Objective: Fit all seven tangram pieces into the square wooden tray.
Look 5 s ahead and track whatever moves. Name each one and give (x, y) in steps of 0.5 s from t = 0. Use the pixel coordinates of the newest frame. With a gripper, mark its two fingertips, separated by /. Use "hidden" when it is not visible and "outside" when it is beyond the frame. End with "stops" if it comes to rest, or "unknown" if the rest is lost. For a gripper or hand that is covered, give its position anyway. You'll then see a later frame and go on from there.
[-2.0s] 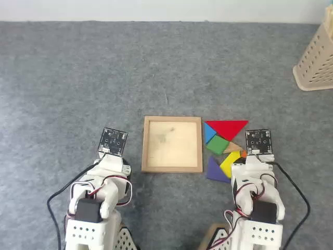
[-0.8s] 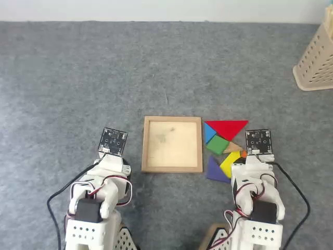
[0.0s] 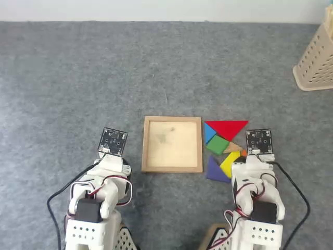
red large triangle: (228, 128) (228, 128) (228, 128) (228, 128) (228, 128) (232, 123) (231, 122) (230, 117) stops
green square: (217, 145) (217, 145) (218, 145) (218, 144) (218, 143) (221, 135) stops
right gripper: (250, 169)/(253, 169) (264, 162)/(269, 162) (248, 148)/(255, 144) (238, 145)/(246, 136) (227, 141)/(236, 128) (233, 133)/(239, 118) (235, 132)/(238, 115) (237, 130)/(239, 111) (234, 129)/(242, 113) (234, 129)/(245, 115) (228, 128)/(240, 114)

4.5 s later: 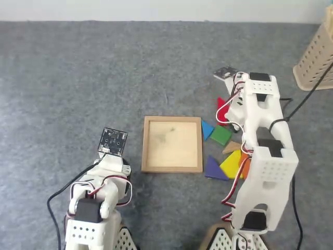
red large triangle: (229, 114) (229, 115) (229, 117) hidden (229, 121) (227, 123) (225, 122) (222, 122) (221, 121) (223, 122) (225, 125)
green square: (221, 135) (221, 135) (221, 136) (218, 147) stops
right gripper: (234, 129)/(245, 115) (228, 128)/(240, 114) (222, 126)/(235, 113) (220, 131)/(233, 116) (220, 127)/(235, 116) (218, 124)/(234, 116) (214, 122)/(231, 116) (212, 120)/(229, 114) (216, 117)/(232, 113) (221, 120)/(238, 116) (216, 125)/(232, 118)

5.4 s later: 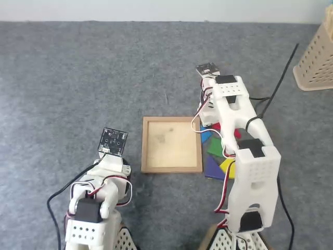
red large triangle: (226, 126) (226, 126) (225, 114) hidden hidden hidden (170, 130) stops
yellow large triangle: (233, 167) (233, 167) (233, 167) (233, 167) (233, 167) (233, 167) (233, 167) (233, 167) (233, 167) (234, 163) (236, 147)
tan small triangle: (233, 148) (233, 148) (236, 146) (236, 145) (236, 145) (235, 146) (233, 147) hidden hidden hidden (223, 132)
orange parallelogram: hidden hidden (246, 166) (246, 166) (246, 166) (246, 166) (246, 166) hidden hidden hidden (264, 144)
right gripper: (215, 126)/(230, 120) (217, 125)/(230, 120) (215, 114)/(228, 109) (187, 130)/(194, 119) (171, 139)/(173, 124) (175, 138)/(179, 122) (181, 134)/(190, 120) (199, 148)/(210, 135) (218, 163)/(229, 150) (235, 169)/(248, 158) (249, 142)/(265, 139)

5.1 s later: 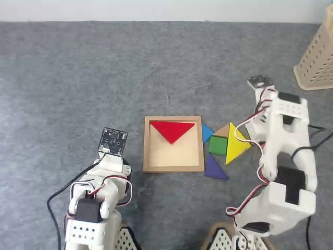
right gripper: (252, 136)/(268, 135) (226, 137)/(243, 133) (228, 145)/(246, 140) (228, 146)/(246, 142) (226, 143)/(244, 140) (226, 143)/(244, 140) (228, 145)/(246, 142) (230, 147)/(248, 144) stops

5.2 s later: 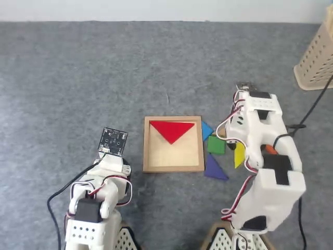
yellow large triangle: (241, 146) (242, 145) (238, 135) (235, 132) (235, 131) (235, 130) (233, 127) (232, 127) (232, 126) (233, 126) (236, 127)
orange parallelogram: (270, 150) (270, 150) (269, 150) (267, 148) (266, 145) (266, 145) (266, 145) (266, 144) (266, 143) stops
right gripper: (232, 149)/(251, 146) (234, 151)/(250, 147) (231, 142)/(247, 139) (228, 137)/(244, 133) (228, 136)/(244, 131) (228, 137)/(244, 131) (228, 134)/(244, 128) (227, 129)/(243, 123) (225, 127)/(241, 120) (222, 127)/(240, 121) (227, 128)/(245, 123)

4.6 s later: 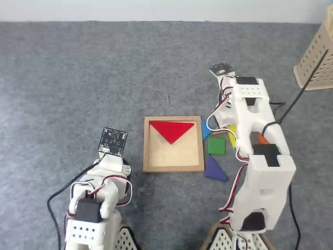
yellow large triangle: (233, 126) (237, 127) (240, 128) (242, 129) (240, 128) (239, 129) (237, 128) (235, 128) stops
tan small triangle: (219, 129) (225, 127) (229, 127) (231, 127) (225, 127) (223, 127) (221, 128) (220, 129) (216, 131) stops
right gripper: (221, 128)/(239, 121) (229, 128)/(247, 123) (233, 132)/(250, 127) (235, 135)/(251, 131) (231, 135)/(247, 129) (231, 135)/(246, 128) (230, 133)/(245, 127) (229, 131)/(243, 125) (227, 131)/(242, 126) (226, 136)/(242, 130) (226, 136)/(241, 130)

